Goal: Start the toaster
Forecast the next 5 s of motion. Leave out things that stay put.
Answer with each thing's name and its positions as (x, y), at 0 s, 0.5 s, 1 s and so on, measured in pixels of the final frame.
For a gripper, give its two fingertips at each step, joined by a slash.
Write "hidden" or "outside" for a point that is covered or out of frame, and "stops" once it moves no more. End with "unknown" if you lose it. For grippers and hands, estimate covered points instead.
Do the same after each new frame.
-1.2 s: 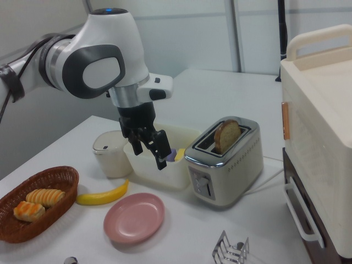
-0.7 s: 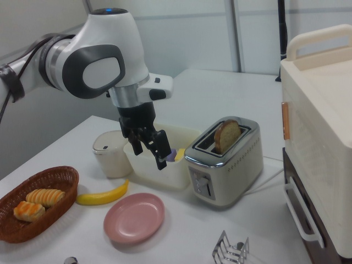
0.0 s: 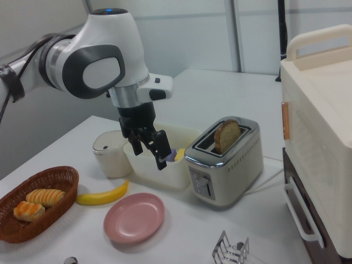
toaster lever: (202, 182) (202, 182) (202, 182) (202, 182) (202, 183) (202, 183) (202, 185) (203, 190) (204, 190) (203, 187) (202, 184)
slice of bread: (228, 139) (228, 139) (228, 139) (228, 139) (228, 140) (228, 140) (228, 142) (229, 147) (229, 147) (229, 144) (228, 140)
gripper: (163, 167)/(141, 154) (163, 168)/(141, 155) (162, 169)/(141, 156) (163, 167)/(146, 158) (180, 170)/(179, 170) (200, 179)/(200, 179) (210, 192)/(209, 192) (211, 197)/(210, 196) (207, 182)/(207, 182) (198, 178)/(193, 176) (177, 170)/(157, 161)

